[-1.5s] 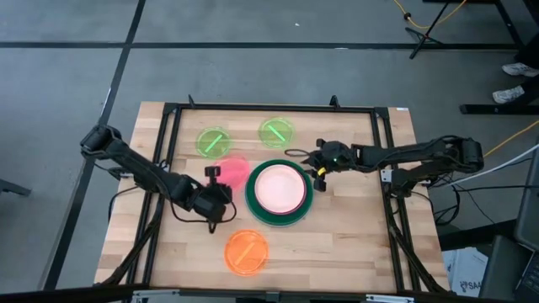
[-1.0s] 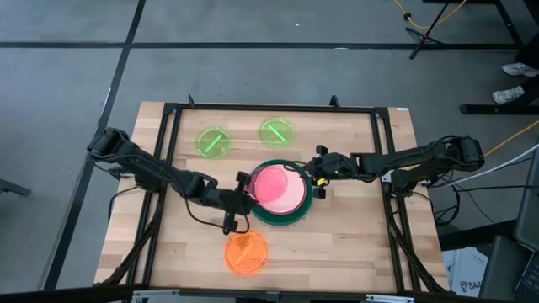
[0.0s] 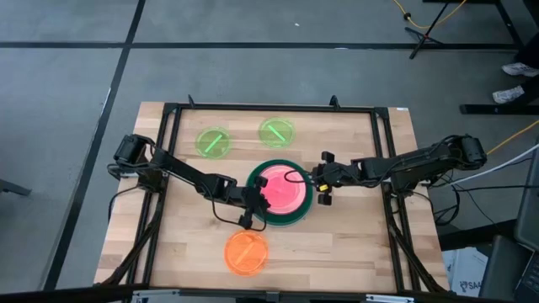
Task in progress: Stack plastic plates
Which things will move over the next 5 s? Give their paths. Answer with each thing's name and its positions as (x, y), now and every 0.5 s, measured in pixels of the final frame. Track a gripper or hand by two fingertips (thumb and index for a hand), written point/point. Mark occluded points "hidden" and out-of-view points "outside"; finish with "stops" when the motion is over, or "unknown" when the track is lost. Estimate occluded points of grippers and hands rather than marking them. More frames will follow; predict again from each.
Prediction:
small translucent green plate: (213, 143) (213, 143) (213, 143) (213, 143) (213, 143) (214, 142) (215, 143) (222, 147) (240, 152) (264, 172) (277, 185)
robot's left gripper: (270, 206)/(270, 206) (269, 198)/(267, 204) (248, 188)/(247, 193) (232, 167)/(232, 173) (219, 158)/(220, 163) (217, 157)/(219, 162) (216, 155)/(217, 159) (217, 157)/(217, 157) (238, 167)/(238, 167) (259, 188)/(259, 189) (274, 201)/(274, 201)

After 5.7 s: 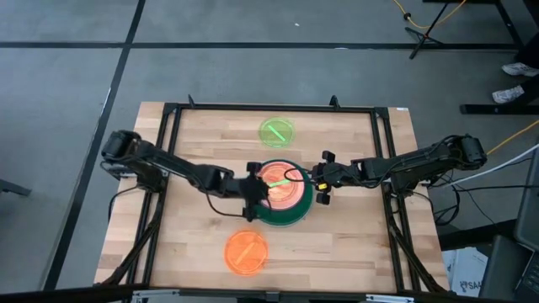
robot's left gripper: (270, 188)/(270, 194) (267, 149)/(269, 154) (259, 130)/(262, 133) (257, 128)/(261, 130) (261, 130)/(264, 132) (263, 130)/(266, 132) (262, 131)/(265, 133) (260, 134)/(263, 137) (263, 137)/(263, 142) (265, 138)/(263, 143) (266, 140)/(264, 144)

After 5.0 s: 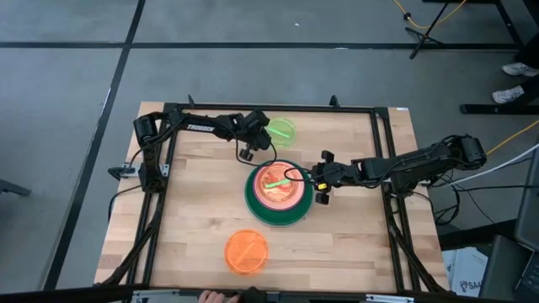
small translucent green plate: (278, 132) (278, 132) (278, 132) (279, 132) (279, 132) (281, 133) (283, 153) (281, 179) stops
human hand: (237, 296)/(222, 295) (239, 295)/(224, 292) (241, 297)/(228, 295) (243, 300)/(232, 297) (244, 301)/(234, 299) outside outside outside outside outside outside
robot's left gripper: (266, 140)/(264, 144) (266, 140)/(264, 144) (269, 141)/(267, 145) (269, 144)/(269, 145) (271, 145)/(271, 145) (272, 142)/(272, 142) (271, 166)/(271, 166) (268, 198)/(268, 198) (269, 194)/(268, 196) (270, 191)/(267, 196) (248, 205)/(247, 211)
robot's right gripper: (306, 181)/(307, 173) (306, 181)/(307, 173) (306, 181)/(307, 173) (305, 183)/(306, 176) (306, 190)/(307, 182) (309, 197)/(310, 190) (318, 195)/(319, 187) (323, 192)/(325, 184) stops

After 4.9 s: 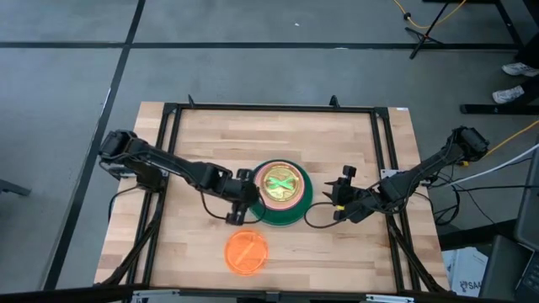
translucent orange plate: (246, 252) (246, 252) (247, 252) (247, 252) (246, 249) (242, 240) (236, 238) (235, 239) (236, 238) (245, 229) (253, 220)
robot's left gripper: (254, 199)/(253, 205) (241, 217)/(241, 223) (242, 223)/(242, 228) (243, 228)/(243, 233) (241, 222)/(242, 228) (236, 217)/(237, 222) (234, 214)/(235, 219) (235, 215)/(235, 220) (235, 218)/(235, 219) (235, 212)/(235, 212) (241, 201)/(241, 201)

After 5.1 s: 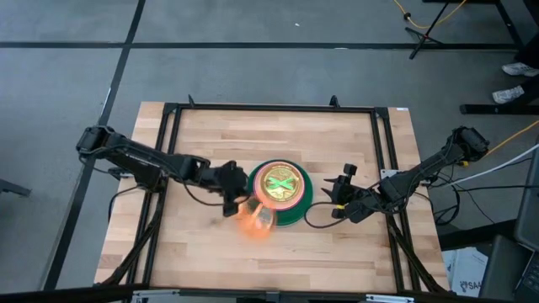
translucent orange plate: (255, 217) (276, 187) (280, 181) stops
robot's left gripper: (248, 195)/(248, 195) (265, 165)/(265, 165) (270, 164)/(270, 164) (269, 164)/(270, 168) (265, 164)/(265, 169) (261, 168)/(260, 173) (240, 166)/(240, 171) (229, 163)/(229, 169) (224, 167)/(224, 172) (220, 166)/(220, 170) (212, 167)/(211, 169)
robot's right gripper: (322, 188)/(325, 181) (322, 188)/(324, 181) (321, 189)/(323, 181) (320, 191)/(323, 183) (320, 195)/(322, 187) (322, 177)/(323, 169) (323, 166)/(323, 158) (328, 164)/(328, 161) (339, 164)/(339, 163) stops

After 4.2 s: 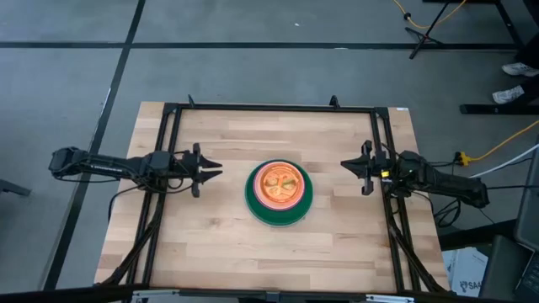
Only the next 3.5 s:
robot's left gripper: (222, 166)/(223, 172) (217, 169)/(216, 172) (213, 164)/(213, 167) (212, 156)/(213, 159) stops

